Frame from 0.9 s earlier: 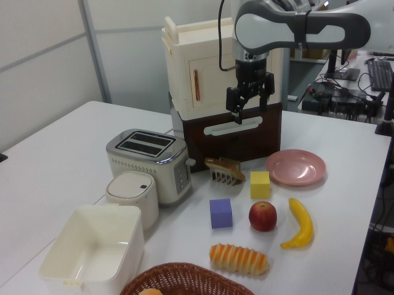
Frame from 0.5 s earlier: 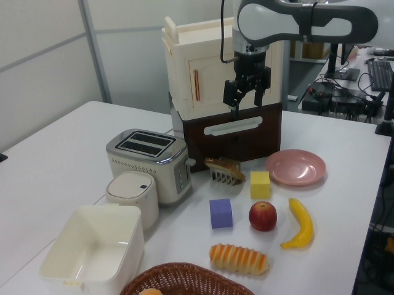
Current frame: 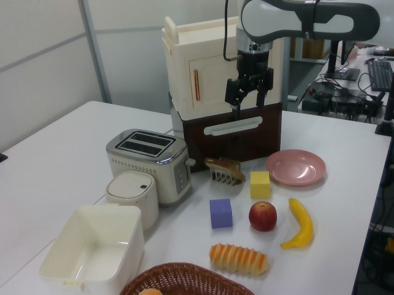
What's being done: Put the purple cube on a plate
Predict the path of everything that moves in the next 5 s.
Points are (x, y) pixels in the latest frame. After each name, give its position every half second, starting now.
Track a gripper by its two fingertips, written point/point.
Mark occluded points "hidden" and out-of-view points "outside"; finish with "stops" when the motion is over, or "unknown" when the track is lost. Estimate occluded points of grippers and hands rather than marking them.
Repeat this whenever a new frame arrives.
gripper: (259, 107)/(237, 117) (249, 134)/(223, 141) (244, 168)/(215, 171) (229, 192)/(200, 194) (228, 203)/(199, 207) (228, 204)/(199, 208) (230, 206)/(202, 210) (233, 204)/(205, 209) (233, 200)/(205, 205) (234, 201)/(206, 206) (235, 203)/(208, 208)

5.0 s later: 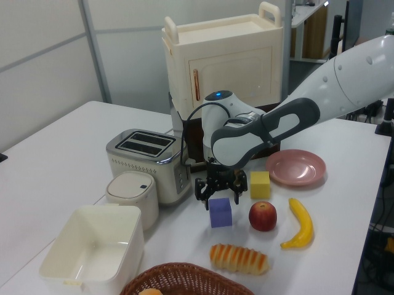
purple cube: (220, 213) (222, 212) (223, 209) (239, 180) (270, 153) (284, 149) (288, 155) (298, 155) (299, 162) stops
gripper: (235, 203)/(208, 208) (230, 206)/(214, 209) (230, 202)/(215, 205) (248, 172)/(232, 176) (280, 144)/(266, 148) (291, 143)/(278, 147) (295, 148)/(282, 153) (304, 147)/(292, 153) (310, 144)/(287, 153) (295, 137)/(273, 147) (237, 144)/(217, 161)

